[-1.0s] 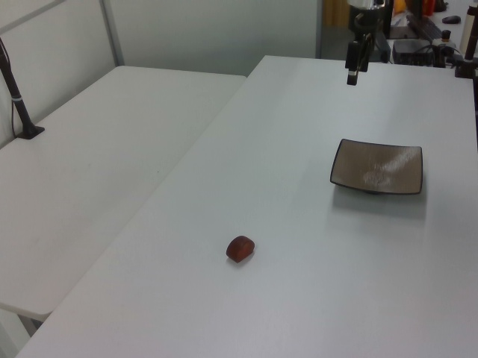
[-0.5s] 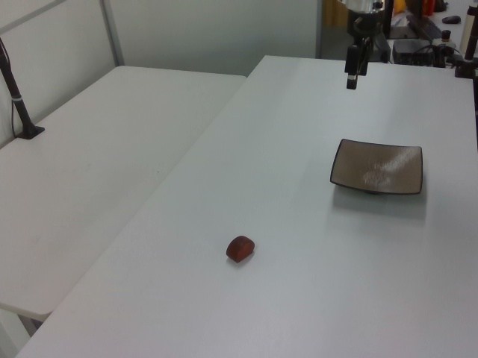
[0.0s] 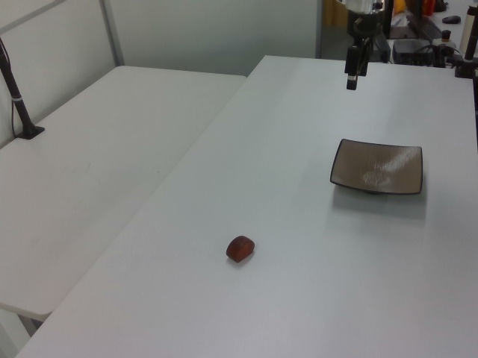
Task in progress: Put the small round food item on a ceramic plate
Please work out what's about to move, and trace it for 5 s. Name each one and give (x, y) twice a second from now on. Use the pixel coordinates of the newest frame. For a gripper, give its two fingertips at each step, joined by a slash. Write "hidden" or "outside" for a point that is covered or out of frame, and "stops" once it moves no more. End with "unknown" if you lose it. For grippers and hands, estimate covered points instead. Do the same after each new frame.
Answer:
small reddish-brown round food item: (240, 249) (240, 249) (240, 249) (240, 249) (240, 249) (240, 249) (240, 249) (241, 249) (239, 244) (243, 222) (271, 193)
gripper: (362, 77)/(353, 90) (362, 77)/(353, 90) (358, 82)/(350, 96) (333, 112)/(333, 128) (296, 120)/(302, 137) (255, 168)/(267, 190) (233, 213)/(249, 238) (231, 237)/(248, 263) (235, 252)/(240, 260) (233, 223)/(236, 228) (265, 199)/(269, 204)

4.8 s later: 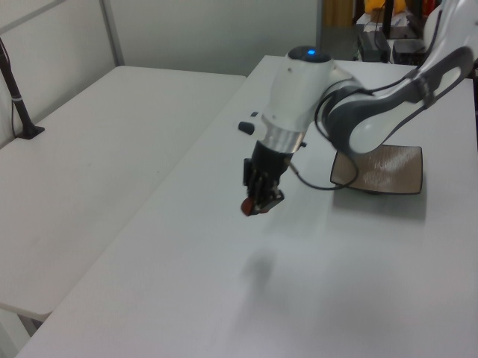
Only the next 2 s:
small reddish-brown round food item: (255, 204) (296, 174) (336, 155) (366, 172) (371, 175)
gripper: (250, 209)/(253, 214) (290, 182)/(293, 187) (331, 155)/(335, 162) (347, 151)/(356, 165) (359, 131)/(370, 150)

